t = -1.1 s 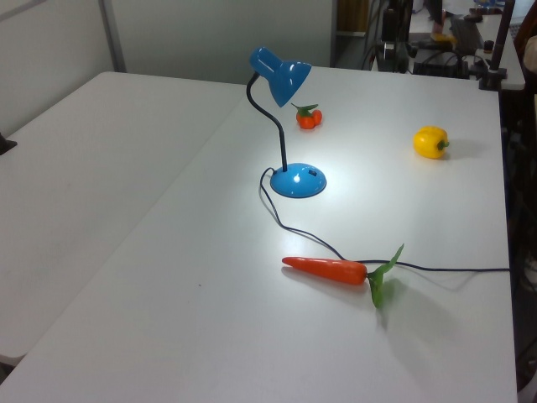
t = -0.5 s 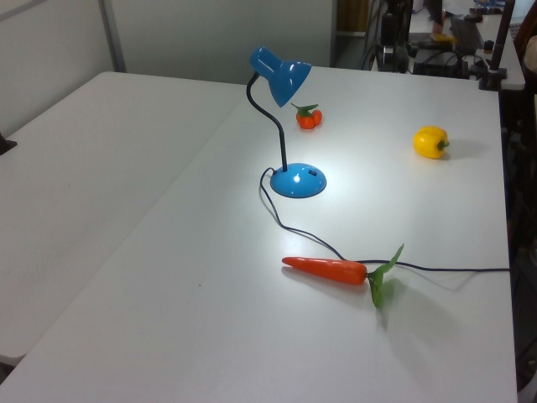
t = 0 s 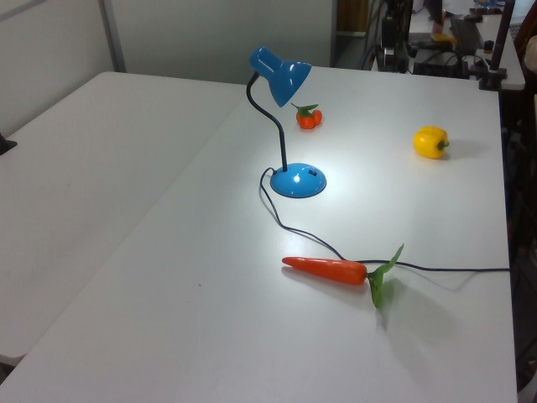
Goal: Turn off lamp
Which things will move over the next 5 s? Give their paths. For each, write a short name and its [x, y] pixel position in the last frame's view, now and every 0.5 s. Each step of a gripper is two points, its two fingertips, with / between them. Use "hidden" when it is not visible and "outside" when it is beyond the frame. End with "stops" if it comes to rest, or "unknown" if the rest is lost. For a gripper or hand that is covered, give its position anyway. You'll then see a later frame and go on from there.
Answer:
gripper: [397, 49]/[390, 63] [393, 61]/[393, 61] [383, 78]/[383, 78] [371, 118]/[371, 118] [351, 153]/[351, 154] [329, 163]/[329, 163] [316, 165]/[316, 165] [314, 171]/[314, 171] [315, 172]/[315, 172] [332, 178]/[332, 178] [356, 158]/[356, 158]

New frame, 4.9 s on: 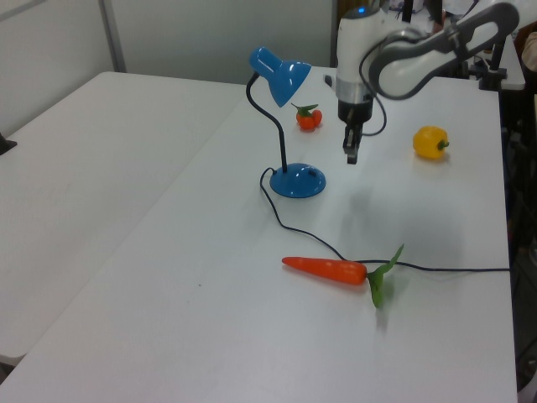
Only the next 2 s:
gripper: [352, 163]/[352, 163] [363, 111]/[363, 111] [375, 78]/[374, 78] [385, 73]/[383, 78] [394, 53]/[386, 72]

